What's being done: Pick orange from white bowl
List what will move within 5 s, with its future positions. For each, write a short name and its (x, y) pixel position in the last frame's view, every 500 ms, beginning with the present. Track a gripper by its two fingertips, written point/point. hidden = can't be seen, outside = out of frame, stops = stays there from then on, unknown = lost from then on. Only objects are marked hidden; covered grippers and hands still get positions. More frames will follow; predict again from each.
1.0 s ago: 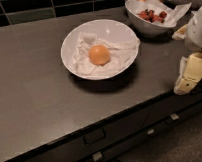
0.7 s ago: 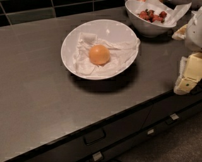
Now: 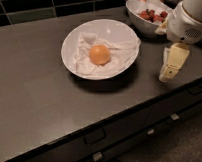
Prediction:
robot gripper: (163, 79)/(157, 32) (152, 72)/(146, 29) (146, 68)/(139, 27) (141, 65)/(132, 25) (133, 61)/(122, 23) (126, 58)/(113, 21) (117, 57)/(104, 22) (109, 57)/(96, 27) (105, 56)/(96, 34) (107, 59)/(98, 39) (106, 62)/(97, 42)

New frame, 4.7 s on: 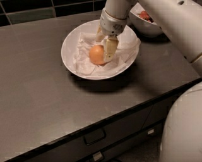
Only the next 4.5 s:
orange: (99, 55) (99, 55) (99, 55) (99, 56) (99, 56) (100, 57) (100, 56) (100, 54) (100, 49) (99, 41)
robot gripper: (107, 60)/(98, 40) (105, 62)/(96, 42) (102, 64)/(94, 45) (101, 66)/(93, 47) (102, 67)/(93, 47) (102, 67)/(94, 49) (101, 66)/(94, 48) (101, 64)/(94, 47) (101, 59)/(93, 42) (101, 53)/(91, 34)

